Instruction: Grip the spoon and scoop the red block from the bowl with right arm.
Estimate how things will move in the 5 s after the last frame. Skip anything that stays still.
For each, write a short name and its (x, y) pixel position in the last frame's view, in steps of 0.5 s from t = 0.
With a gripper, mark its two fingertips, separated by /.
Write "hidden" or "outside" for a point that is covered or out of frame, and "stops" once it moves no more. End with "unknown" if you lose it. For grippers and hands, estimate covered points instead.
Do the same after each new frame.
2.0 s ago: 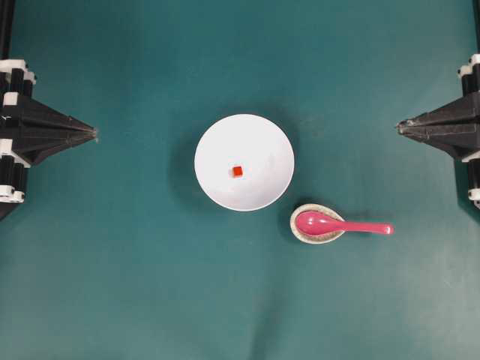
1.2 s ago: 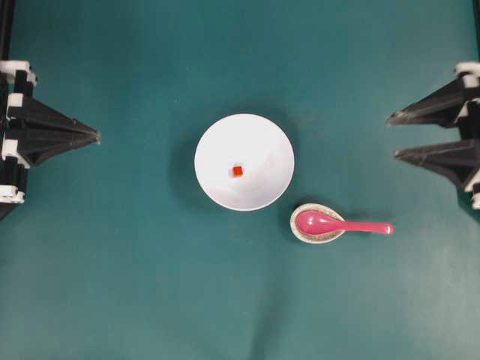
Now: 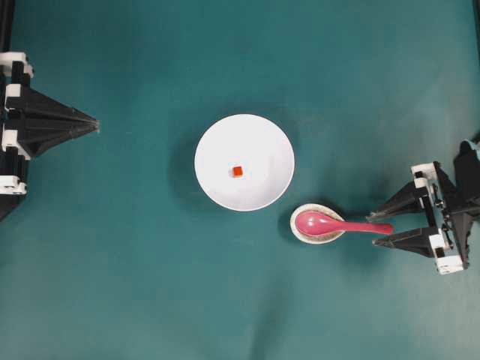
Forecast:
pink spoon: (337, 225) (337, 225) (337, 224) (334, 221) (332, 223) (321, 218) (300, 197) (278, 185) (256, 172) (252, 166) (258, 164)
robot's left gripper: (82, 121)/(82, 129) (82, 120)/(82, 128) (83, 121)/(83, 128) (83, 120)/(83, 128) (84, 120)/(83, 128) (82, 120)/(82, 127) (84, 123)/(84, 130) (64, 120)/(63, 128) stops
robot's right gripper: (385, 254)/(374, 211) (376, 253)/(369, 212) (372, 246)/(368, 205) (373, 236)/(370, 210) (370, 238)/(367, 212) (362, 235)/(358, 207) (343, 203)/(341, 172) (331, 171)/(326, 138) (286, 169)/(288, 142) (284, 172)/(288, 145) (283, 174)/(287, 147)

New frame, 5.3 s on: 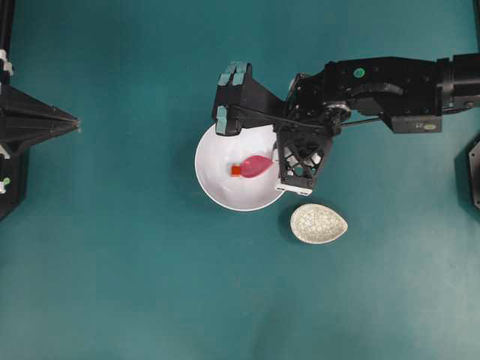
pink spoon: (262, 164) (242, 164) (232, 161) (233, 161) (237, 158) (244, 157) (259, 162) (268, 167) (249, 160) (231, 154) (232, 157)
small red block: (236, 170) (216, 165) (208, 160) (211, 161) hidden hidden hidden (237, 164) (221, 156) (206, 151) (206, 156)
robot's right gripper: (279, 172)/(283, 146) (262, 176)/(265, 149) (253, 172)/(257, 145) (254, 171)/(258, 145) (261, 169)/(265, 142) (268, 169)/(273, 142) (282, 172)/(288, 145) (287, 177)/(292, 151) (269, 171)/(274, 145) (250, 164)/(255, 138) (257, 170)/(262, 144)

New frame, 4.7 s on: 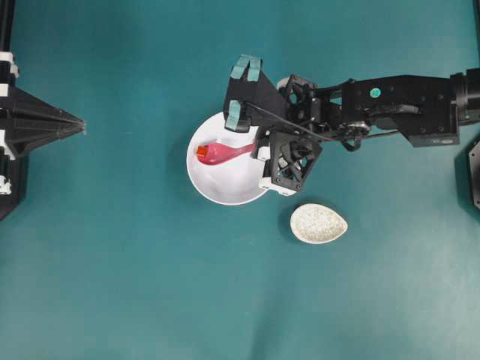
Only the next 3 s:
pink spoon: (226, 152) (236, 160) (252, 158) (266, 150) (285, 133) (276, 137) (275, 137)
small red block: (202, 151) (209, 159) (226, 156) (238, 148) (259, 130) (251, 134) (249, 134)
robot's right gripper: (250, 165)/(255, 139) (263, 173)/(267, 147) (283, 175)/(286, 149) (302, 167)/(304, 139) (331, 151)/(332, 118) (318, 155)/(319, 123) (316, 155)/(317, 123)

